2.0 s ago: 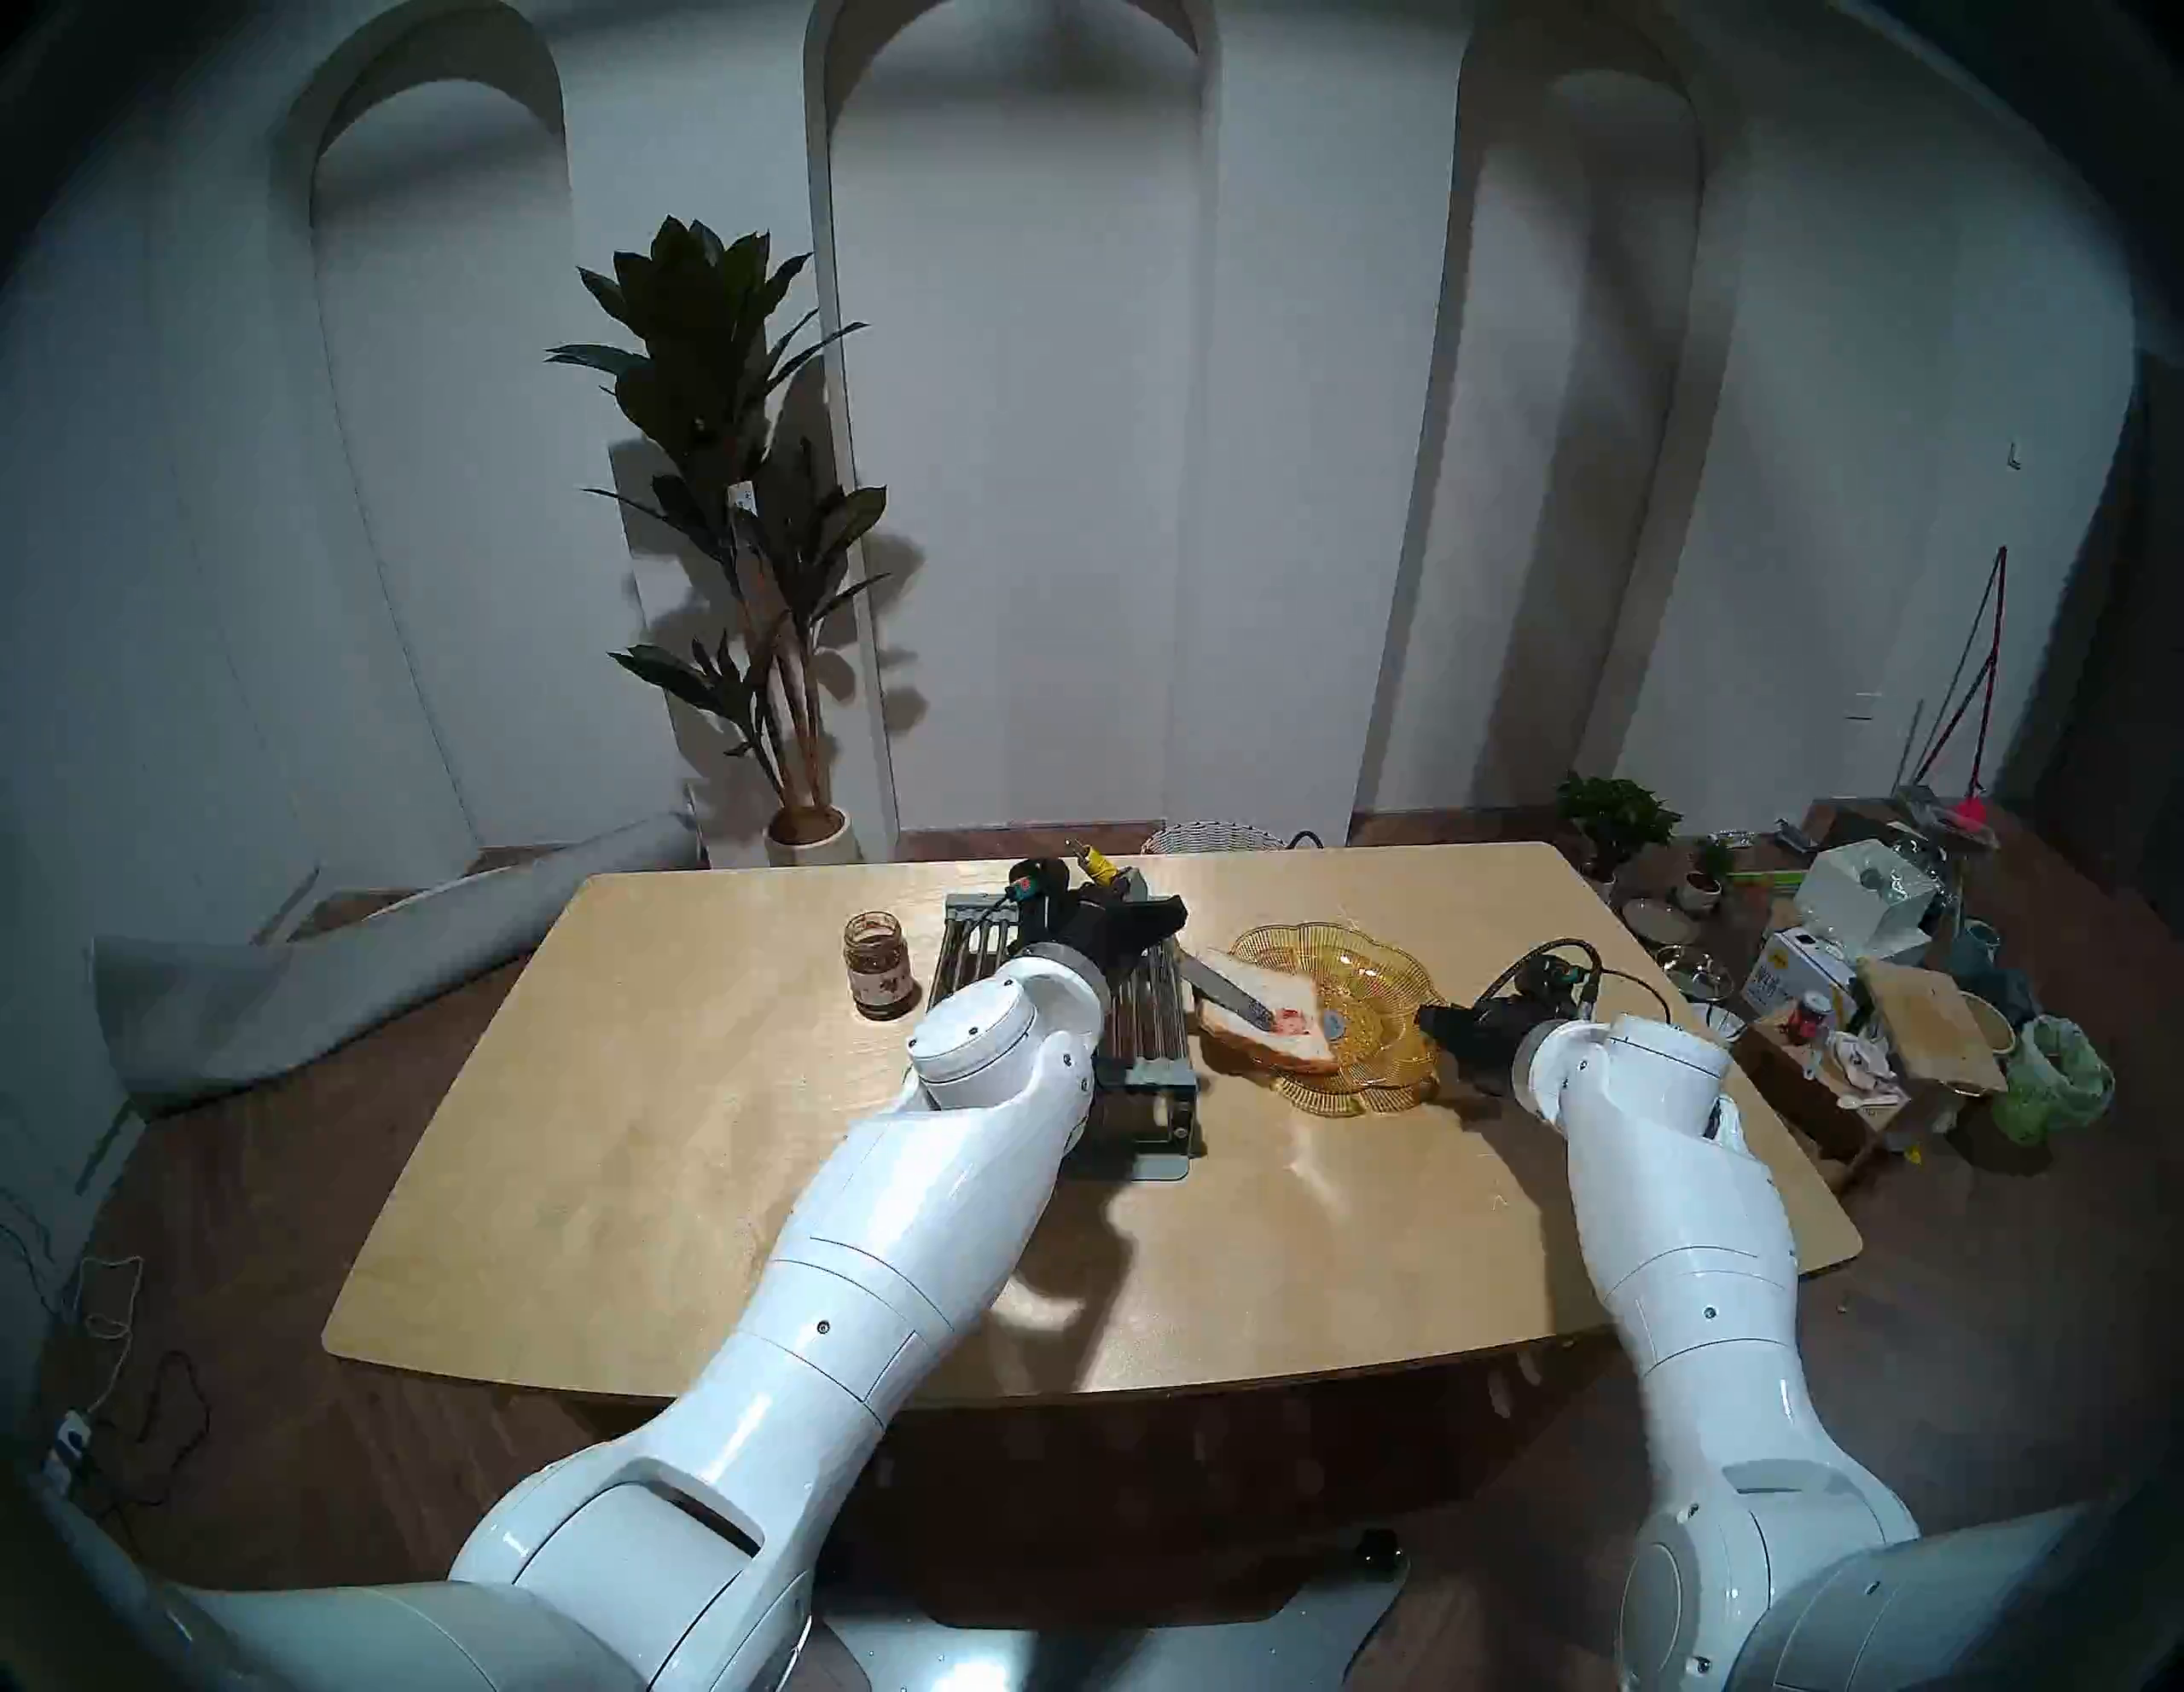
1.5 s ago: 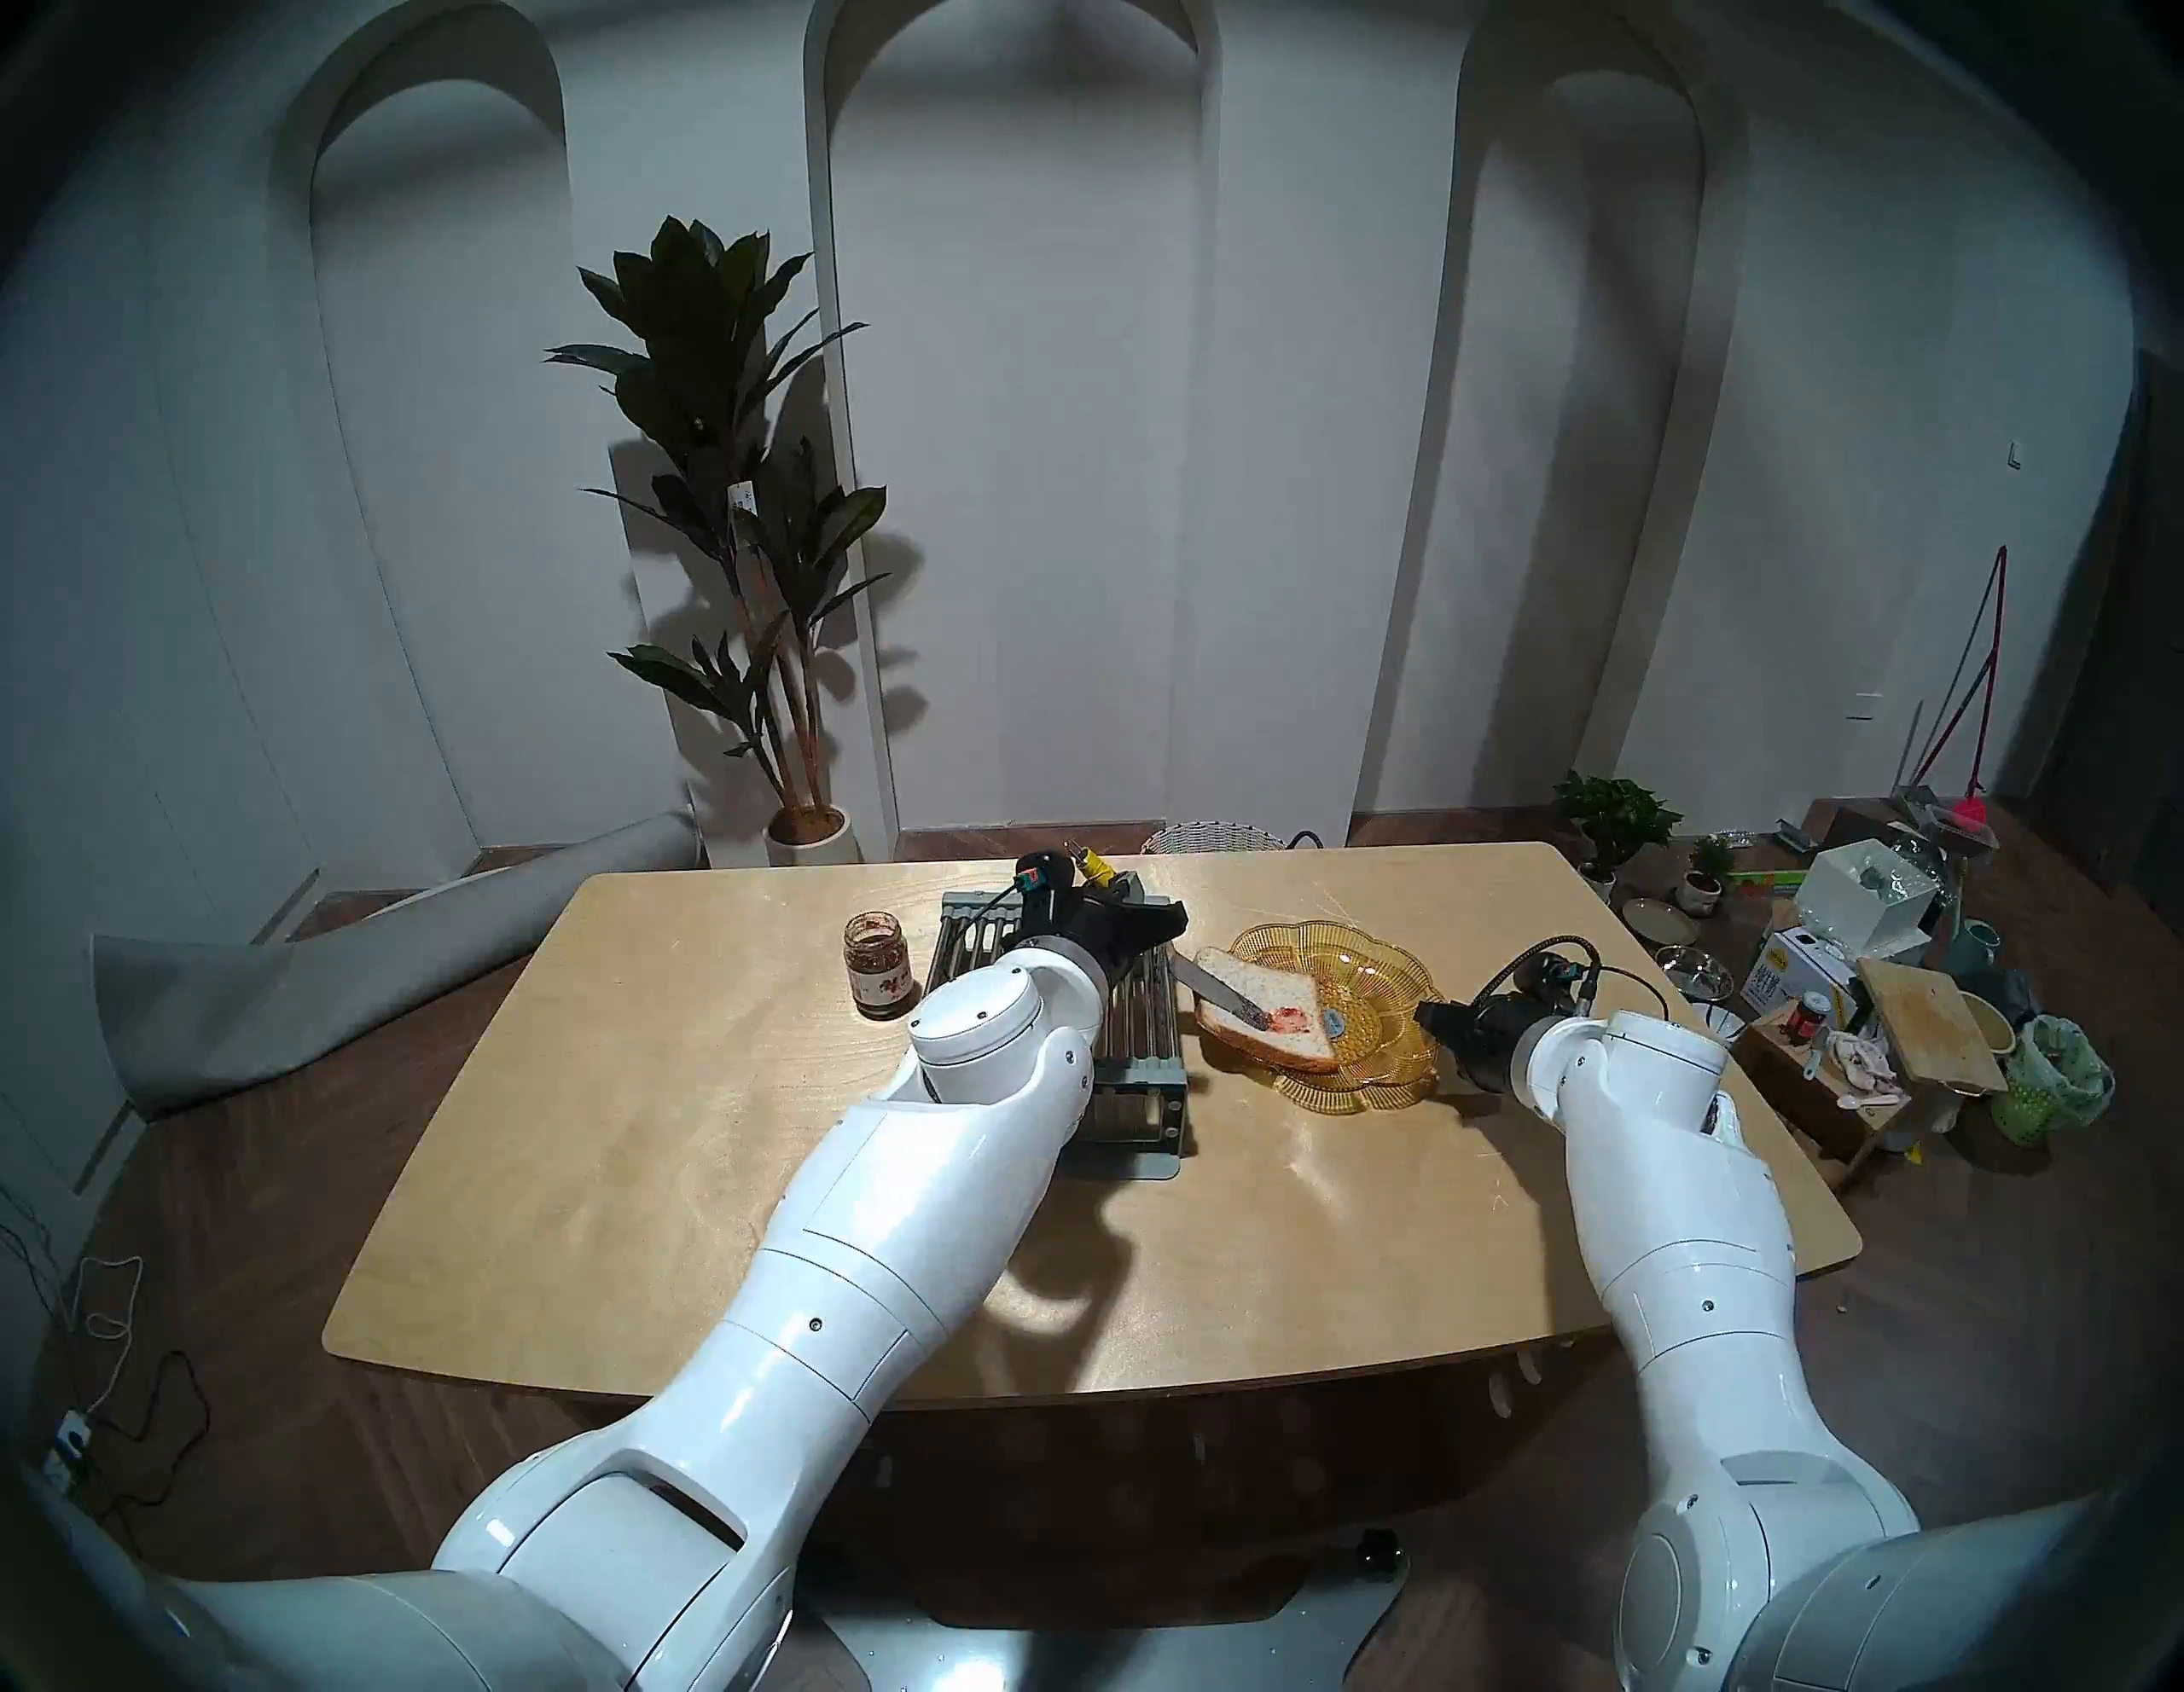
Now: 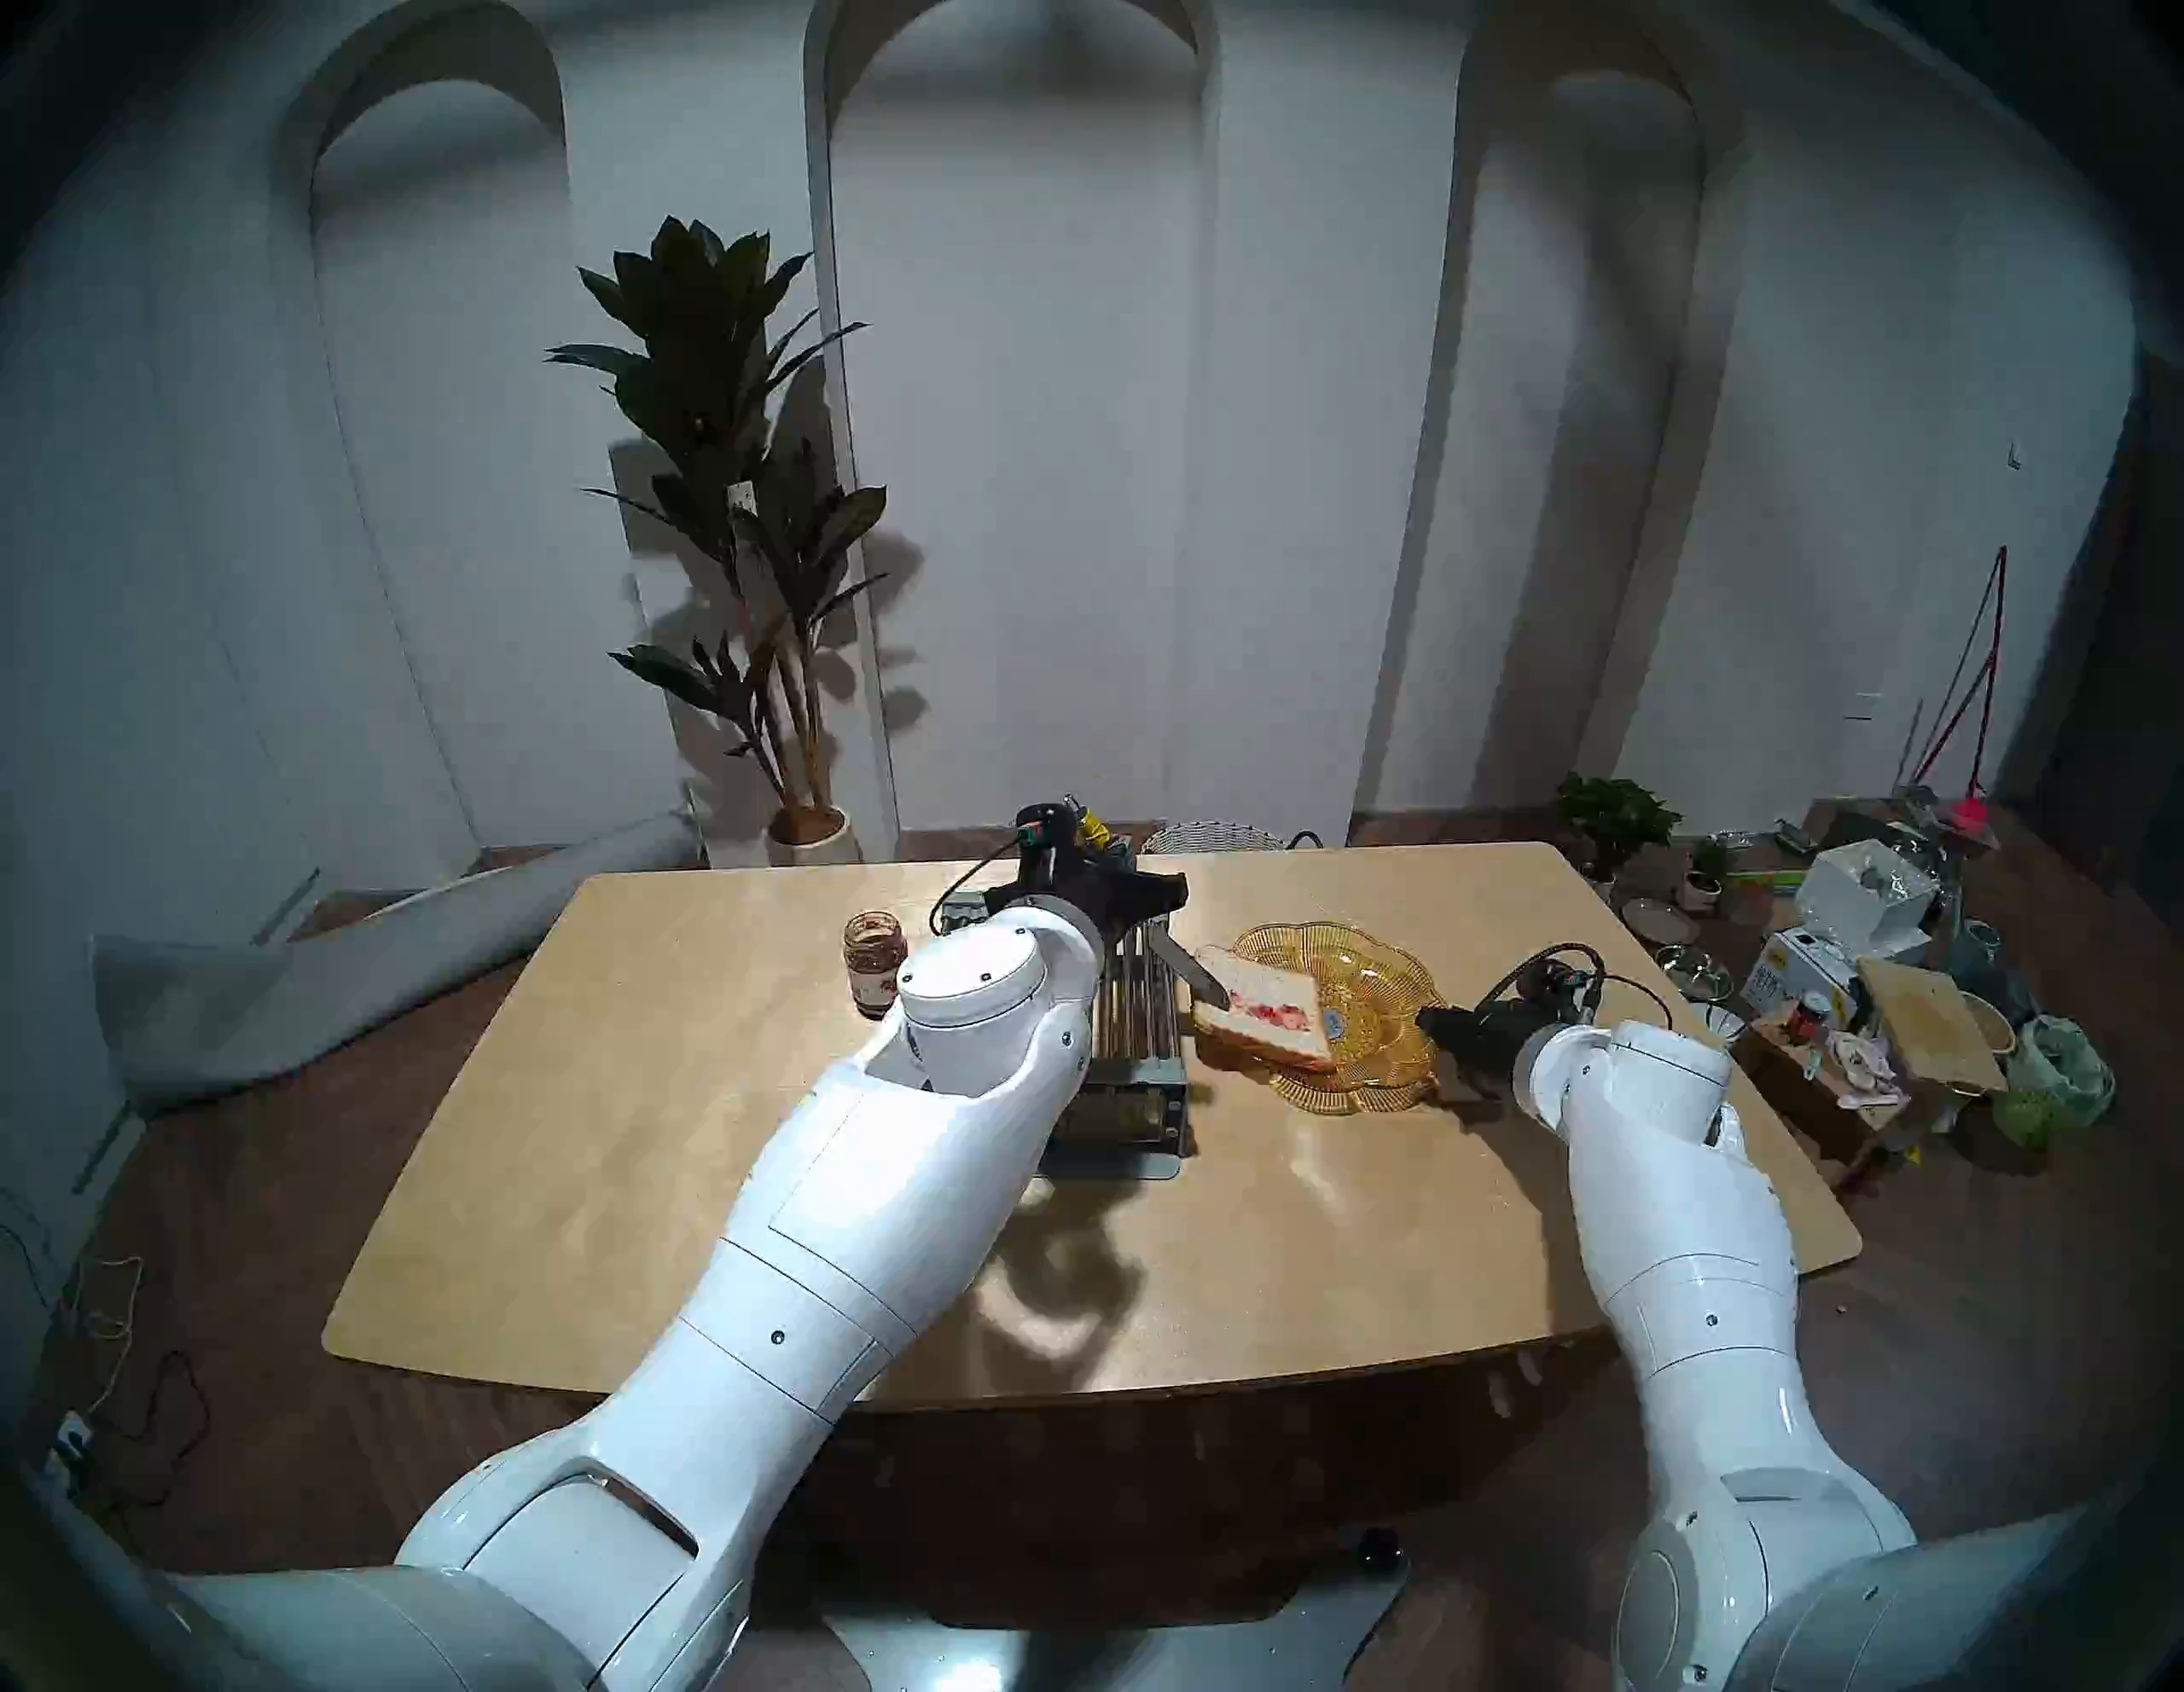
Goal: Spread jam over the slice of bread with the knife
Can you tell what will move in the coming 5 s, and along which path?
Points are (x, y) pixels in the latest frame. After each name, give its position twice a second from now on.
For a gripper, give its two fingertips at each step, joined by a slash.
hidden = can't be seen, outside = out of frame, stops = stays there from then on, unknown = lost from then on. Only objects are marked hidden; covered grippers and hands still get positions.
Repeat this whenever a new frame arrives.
knife with yellow handle: (1160, 918) (1161, 894) (1171, 834) (1141, 804) (1074, 809) (1005, 809) (956, 811) (941, 827) (937, 836) (949, 842) (957, 856)
robot's left gripper: (1108, 840)/(1114, 839) (1125, 814)/(1131, 813) (1148, 755)/(1155, 754) (1148, 707)/(1155, 707) (1087, 708)/(1094, 708) (999, 735)/(1006, 737) (962, 761)/(969, 764) (935, 792)/(941, 795) (950, 774)/(956, 777) stops
robot's right gripper: (1416, 1018)/(1414, 1016) (1415, 1017)/(1413, 1016) (1412, 1017)/(1410, 1016) (1434, 1029)/(1372, 1007) (1524, 996)/(1460, 969) (1597, 923)/(1530, 897) (1569, 919)/(1497, 894) (1558, 931)/(1484, 906) stops

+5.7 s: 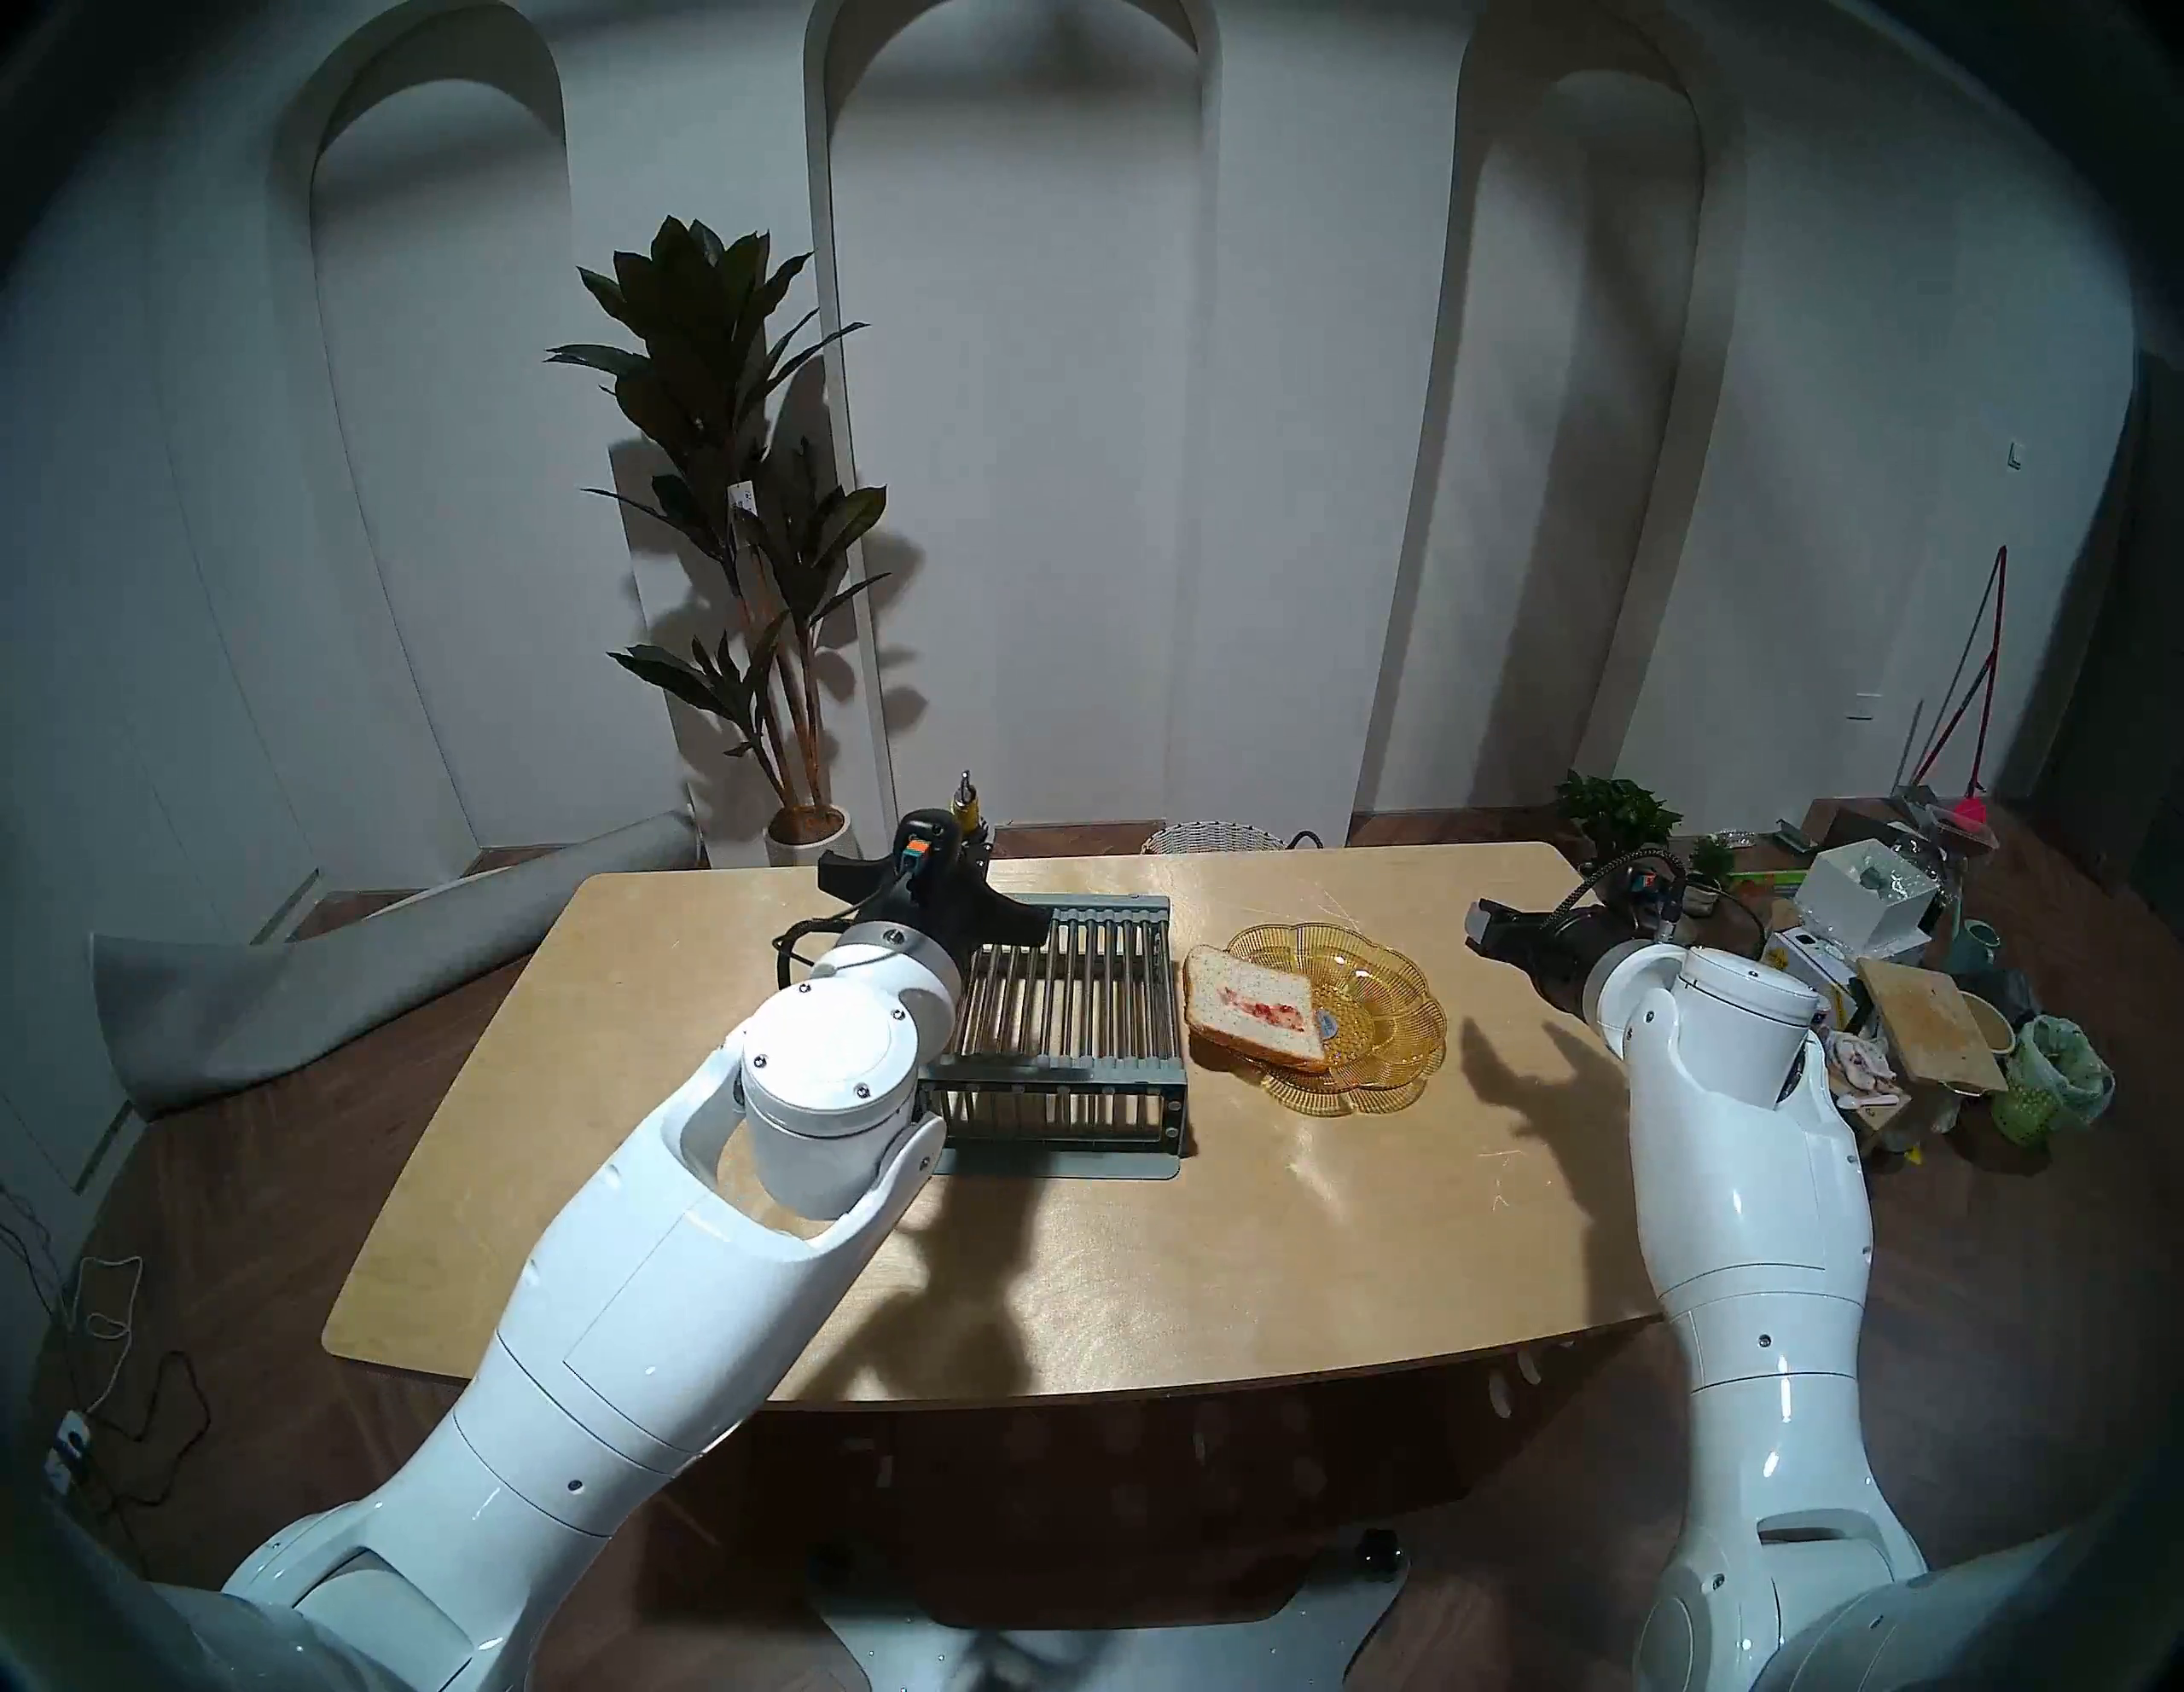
knife with yellow handle: (969, 877) (985, 921) (993, 954) (994, 981) (996, 1005) (994, 1018) (995, 1032) (992, 1039) stops
robot's left gripper: (964, 813)/(970, 814) (980, 856)/(986, 857) (990, 912)/(996, 913) (989, 921)/(995, 922) (993, 957)/(1000, 958) (994, 985)/(1000, 986) (990, 1015)/(997, 1015) (992, 1038)/(1012, 1041) (948, 1027)/(1055, 1040) (920, 979)/(1035, 989) (871, 892)/(997, 910)
robot's right gripper: (1538, 924)/(1460, 904) (1527, 923)/(1448, 906) (1510, 923)/(1431, 908) (1503, 921)/(1423, 907) (1489, 923)/(1410, 910) (1480, 926)/(1400, 915) (1473, 929)/(1394, 919) (1473, 933)/(1393, 923) (1476, 934)/(1396, 925) (1472, 932)/(1393, 923) (1449, 916)/(1370, 907)

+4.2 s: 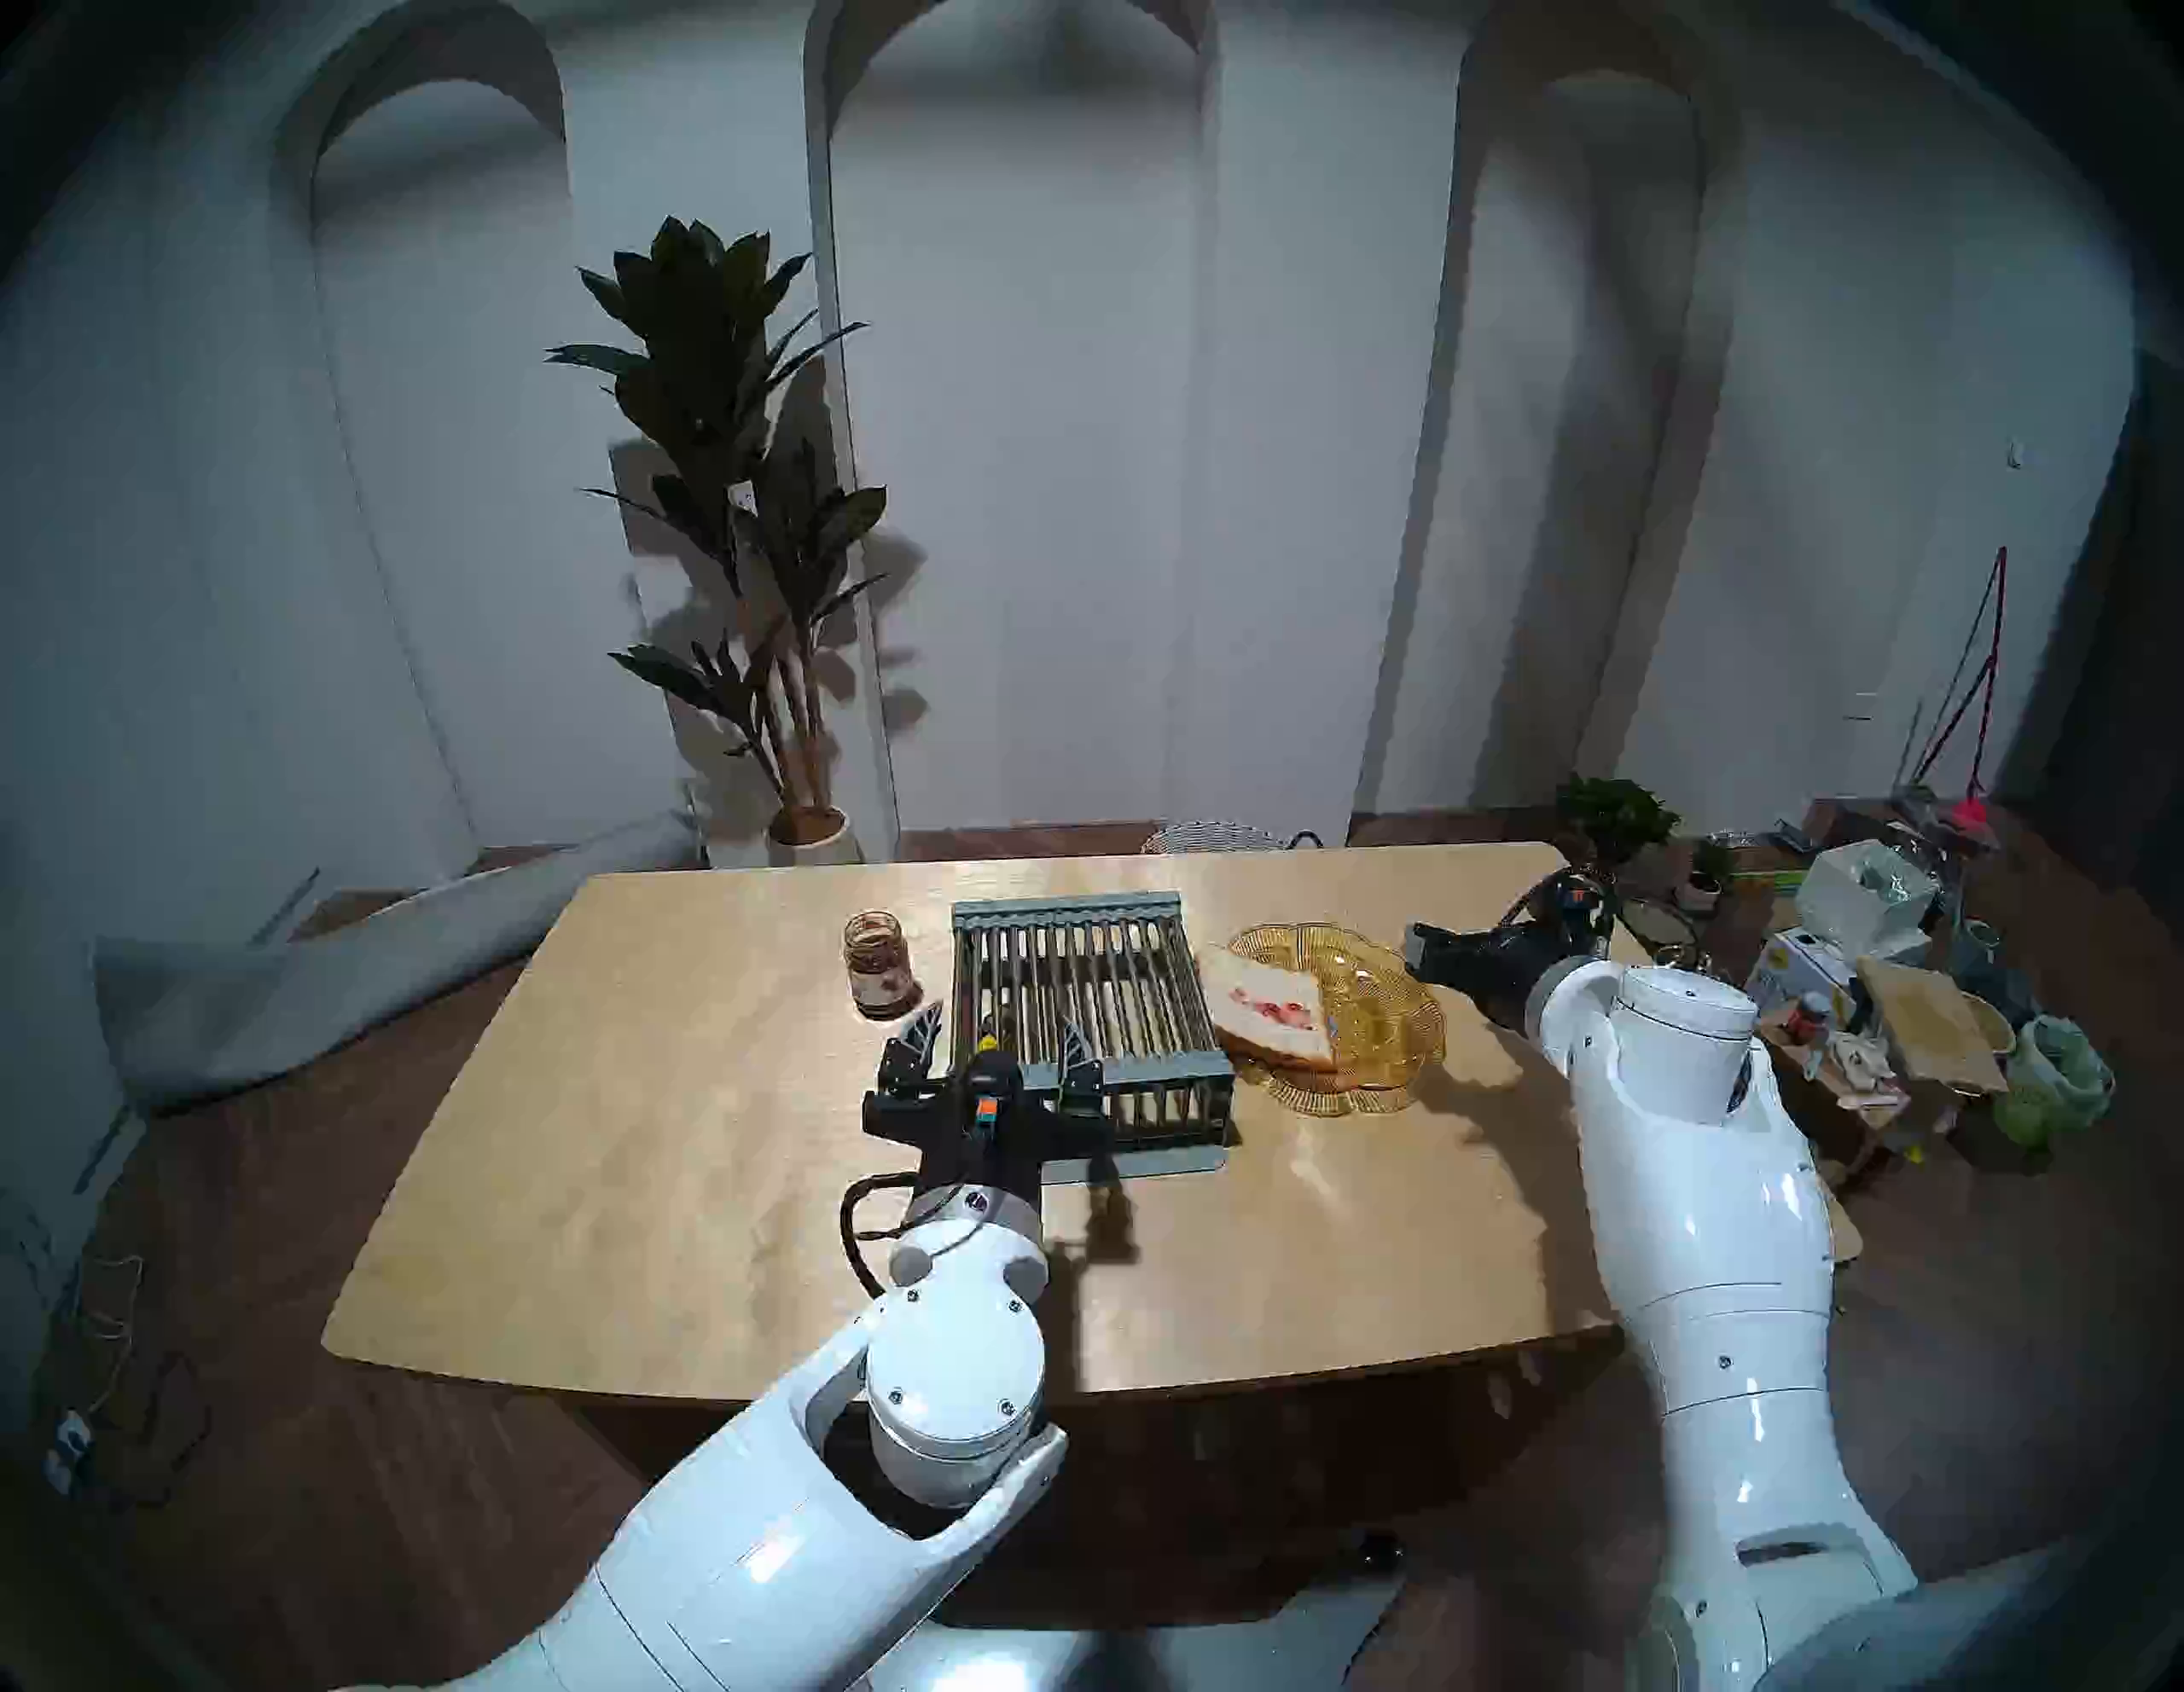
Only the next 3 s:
robot's left gripper: (942, 1010)/(1051, 1022) (912, 969)/(1030, 979) (821, 836)/(949, 861) (661, 771)/(781, 797) (631, 796)/(739, 823) (630, 811)/(733, 839) (646, 817)/(744, 843)
robot's right gripper: (1476, 936)/(1396, 926) (1467, 930)/(1387, 922) (1430, 893)/(1355, 883) (1352, 820)/(1275, 817) (1324, 824)/(1240, 815) (1309, 832)/(1215, 829) (1307, 849)/(1214, 843)

